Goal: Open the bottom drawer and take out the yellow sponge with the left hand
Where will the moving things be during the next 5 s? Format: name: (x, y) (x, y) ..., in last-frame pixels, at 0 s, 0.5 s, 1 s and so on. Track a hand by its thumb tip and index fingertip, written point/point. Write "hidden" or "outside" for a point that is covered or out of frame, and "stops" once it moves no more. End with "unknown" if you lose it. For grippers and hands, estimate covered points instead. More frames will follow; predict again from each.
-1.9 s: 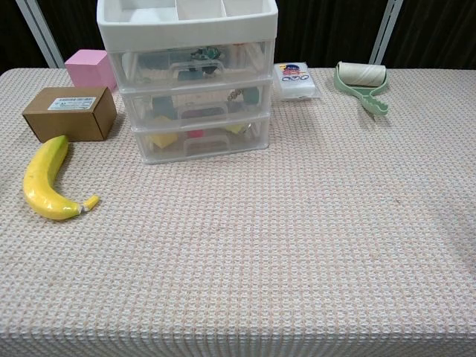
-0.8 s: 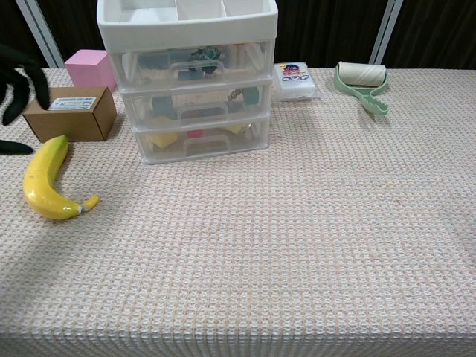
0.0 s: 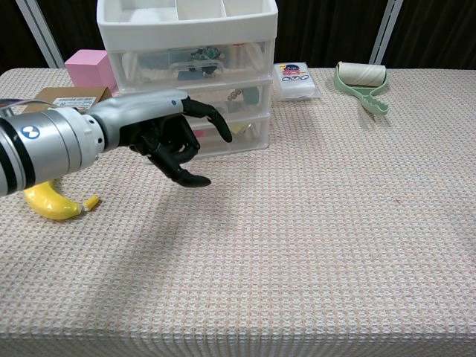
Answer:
white plastic drawer cabinet: (193, 76) (193, 76) (187, 73) (182, 71) (180, 70) (180, 70) (180, 70) (180, 70) (182, 70) (185, 72) (191, 76)
clear plastic drawer: (200, 131) (200, 131) (196, 128) (191, 125) (190, 123) (190, 123) (190, 123) (190, 123) (192, 125) (195, 130) (199, 137)
yellow sponge cube: (162, 132) (162, 132) (159, 127) (158, 121) (157, 119) (157, 119) (157, 119) (157, 119) (158, 121) (160, 127) (162, 135)
five-fingered robot hand: (209, 181)/(230, 141) (199, 201)/(221, 157) (178, 185)/(189, 162) (169, 170)/(172, 158) (187, 161)/(195, 136) (210, 160)/(212, 141) (211, 149)/(209, 140) (209, 139)/(209, 141) (207, 138)/(213, 141) (207, 145)/(217, 147) (208, 160)/(217, 157)

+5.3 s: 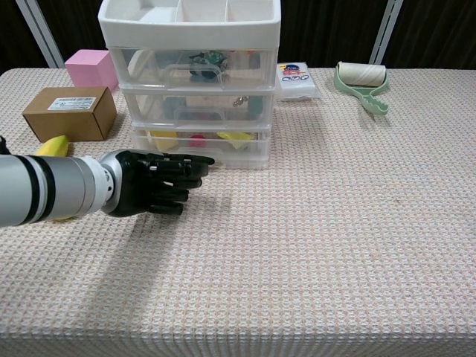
clear plastic drawer: (202, 140) (202, 140) (202, 140) (202, 144) (203, 156) (205, 166) stops
yellow sponge cube: (164, 136) (164, 136) (164, 136) (162, 141) (160, 158) (161, 171) stops
five-fingered robot hand: (207, 170)/(213, 161) (186, 162)/(206, 136) (177, 156)/(194, 127) (184, 172)/(201, 147) (186, 191)/(203, 172) (187, 202)/(213, 174) (181, 187)/(213, 147) (166, 165)/(196, 130) (162, 175)/(188, 148) (162, 177)/(188, 156) (162, 176)/(188, 156)

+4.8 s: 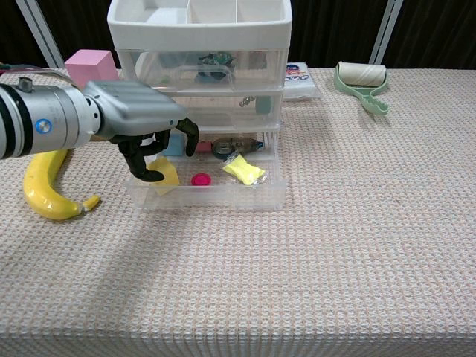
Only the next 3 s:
clear plastic drawer: (205, 170) (203, 168) (198, 165) stops
yellow sponge cube: (162, 176) (161, 173) (158, 167) (158, 162) (163, 141) (213, 164) (248, 225)
five-fingered robot hand: (163, 177)/(189, 155) (160, 175)/(187, 158) (158, 170)/(176, 158) (156, 163)/(169, 155) (158, 143)/(172, 134) (203, 168)/(219, 156) (220, 222)/(263, 198)

